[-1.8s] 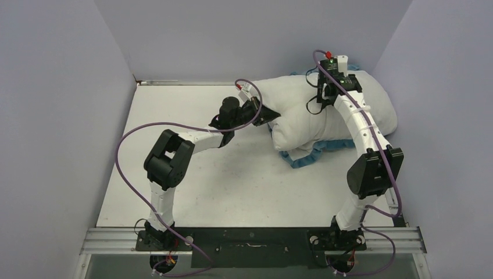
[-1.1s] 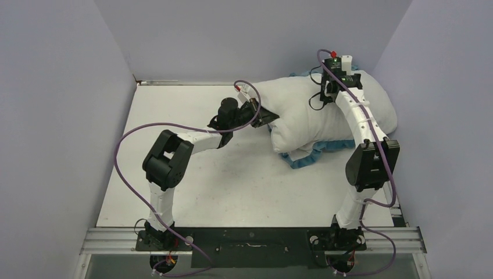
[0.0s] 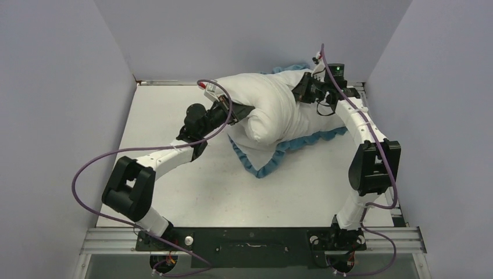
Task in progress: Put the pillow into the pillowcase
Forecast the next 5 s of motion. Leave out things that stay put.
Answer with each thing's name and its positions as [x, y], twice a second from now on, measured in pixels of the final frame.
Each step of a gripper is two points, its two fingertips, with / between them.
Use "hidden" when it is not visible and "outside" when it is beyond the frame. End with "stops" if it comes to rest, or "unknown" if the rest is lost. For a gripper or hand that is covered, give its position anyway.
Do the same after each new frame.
white pillow: [280, 105] [256, 102] [257, 99] [261, 95] [263, 95] [273, 99] [290, 106] [302, 111] [305, 111] [304, 107] [297, 104]
white pillowcase with blue trim: [285, 120] [264, 121] [266, 117] [269, 114] [270, 113] [282, 112] [303, 111] [318, 113] [320, 113] [319, 114] [312, 115]
robot's left gripper: [254, 108]/[255, 107] [249, 96]/[249, 96] [246, 97]/[247, 97] [250, 84]/[251, 84] [254, 85]/[255, 84] [252, 95]/[253, 95] [249, 120]/[249, 119] [250, 120]/[251, 119] [255, 116]/[256, 115] [223, 105]/[229, 96] [233, 137]/[240, 126]
robot's right gripper: [285, 96]/[286, 97] [261, 81]/[261, 82] [252, 79]/[252, 80] [244, 70]/[244, 71] [241, 66]/[241, 67] [240, 78]/[240, 79] [250, 104]/[252, 104] [250, 120]/[269, 113] [266, 119]/[270, 118] [274, 108]/[276, 108] [268, 91]/[269, 92]

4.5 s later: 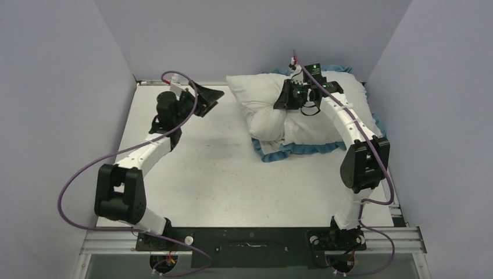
white pillow: [303, 107] [296, 104] [290, 100] [287, 99] [288, 99] [293, 101] [295, 103] [294, 101] [293, 100] [294, 100] [297, 100]
white pillowcase with blue trim: [319, 114] [312, 115] [305, 117] [302, 117] [303, 118] [303, 117] [301, 116] [301, 113] [300, 113] [298, 114] [303, 113]
robot's left gripper: [218, 102]/[224, 93] [236, 140]/[243, 128] [249, 134]/[254, 122] [248, 129]/[254, 116] [255, 125]/[255, 124] [251, 108]/[251, 107] [252, 104]/[252, 103] [251, 97]/[251, 97] stops
robot's right gripper: [274, 107]/[276, 108] [268, 89]/[269, 90] [271, 79]/[272, 81] [271, 79]/[271, 81] [275, 79]/[276, 80] [281, 88]/[282, 89] [289, 91]/[291, 92] [283, 79]/[305, 82] [259, 78]/[282, 72] [250, 105]/[259, 101] [254, 104]/[275, 99]

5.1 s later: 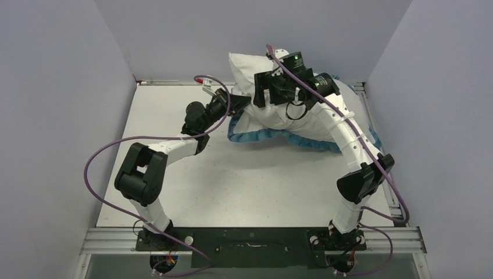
white pillow: [297, 100] [299, 98] [317, 99] [318, 98] [318, 97] [319, 95] [321, 97] [322, 98] [325, 95] [326, 94] [331, 92]
white pillowcase with blue trim: [305, 113] [306, 111] [318, 109] [318, 108] [320, 107] [321, 106] [322, 107] [325, 106] [327, 107] [328, 107] [330, 104]
robot's left gripper: [252, 97]/[253, 97] [252, 94]/[252, 94] [248, 91]/[248, 92] [249, 129]/[256, 122] [267, 138]/[274, 126] [279, 131]/[280, 129] [275, 130]/[275, 129] [276, 129]/[277, 129] [272, 133]/[280, 147] [292, 119]/[298, 137] [300, 128]/[303, 137]
robot's right gripper: [256, 102]/[276, 97] [277, 96]/[280, 96] [273, 102]/[275, 102] [273, 101]/[275, 101] [274, 98]/[277, 98] [276, 95]/[278, 96] [280, 100]/[282, 100] [282, 101]/[284, 102] [287, 97]/[289, 98] [289, 95]/[290, 96] [301, 91]/[302, 93]

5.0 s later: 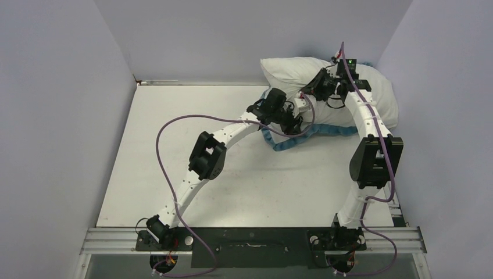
white pillow: [331, 92] [330, 95] [325, 100] [325, 99] [327, 94] [330, 91] [330, 95] [321, 102] [316, 104] [317, 99] [317, 98]
white pillowcase with blue trim: [330, 104] [329, 105] [325, 109] [325, 109] [328, 107] [332, 107] [331, 109] [325, 112] [321, 113] [322, 111] [322, 109]
robot's left gripper: [300, 130]/[303, 137] [297, 141]/[297, 142] [267, 172]/[268, 173] [279, 144]/[285, 164] [293, 121]/[301, 142] [306, 123]/[309, 137] [305, 146]/[305, 148] [270, 168]/[270, 169] [268, 142]/[280, 152] [273, 144]/[282, 133] [286, 145]/[290, 134]
robot's right gripper: [301, 92]/[302, 93] [302, 97]/[304, 98] [291, 108]/[292, 109] [293, 103]/[294, 104] [296, 93]/[297, 95] [306, 86]/[307, 88] [305, 90]/[306, 91] [281, 105]/[282, 106] [276, 107]/[278, 108] [277, 95]/[278, 96] [277, 95]/[278, 96]

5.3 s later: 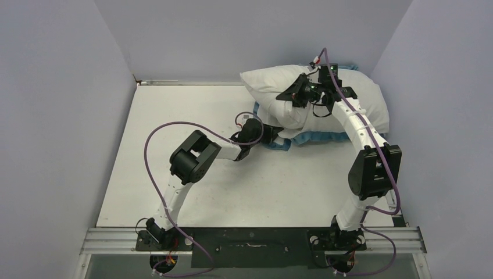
white pillow: [317, 99] [318, 100] [319, 102] [320, 103] [320, 105] [322, 97] [324, 88] [323, 85] [282, 83] [225, 93] [211, 104]
white pillowcase with blue trim: [322, 107] [321, 107] [320, 106] [322, 107] [323, 108] [324, 104] [325, 100] [326, 97] [296, 98] [242, 113] [205, 120]
robot's left gripper: [282, 129]/[282, 128] [266, 129]/[266, 128] [267, 130]/[267, 127] [263, 130]/[270, 119] [266, 132]/[277, 123] [279, 110]/[280, 109] [288, 76]/[289, 76] [288, 74]/[288, 74] [263, 77]/[264, 77] [214, 58]/[217, 58] [250, 82]/[252, 82]
robot's right gripper: [278, 98]/[279, 99] [282, 104]/[283, 105] [278, 107]/[280, 108] [280, 97]/[301, 103] [292, 103]/[314, 106] [307, 132]/[324, 144] [284, 127]/[299, 140] [290, 119]/[299, 125] [272, 112]/[273, 112] [229, 129]/[230, 129] [277, 108]/[292, 112]

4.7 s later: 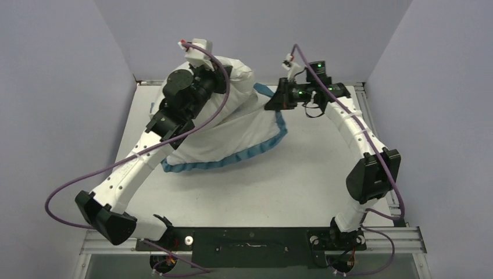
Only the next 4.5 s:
white pillow: [205, 104] [210, 102] [208, 96] [207, 94] [205, 92] [204, 91] [202, 90] stops
white pillowcase with blue trim: [217, 126] [204, 117] [203, 109] [201, 107] [201, 106] [200, 106] stops
robot's left gripper: [229, 66]/[231, 66] [255, 87]/[256, 87] [251, 74]/[253, 74] [248, 70]/[249, 70] [243, 65]/[244, 65] [239, 61]/[240, 61] [233, 62]/[235, 62] [229, 59]/[230, 58] stops
robot's right gripper: [264, 109]/[265, 109] [269, 111]/[282, 116] [247, 118]/[253, 126] [239, 103]/[245, 115] [237, 112]/[243, 121] [237, 106]/[238, 107] [243, 109]/[244, 111] [239, 115]/[241, 117] [229, 116]/[231, 119] [227, 109]/[231, 116]

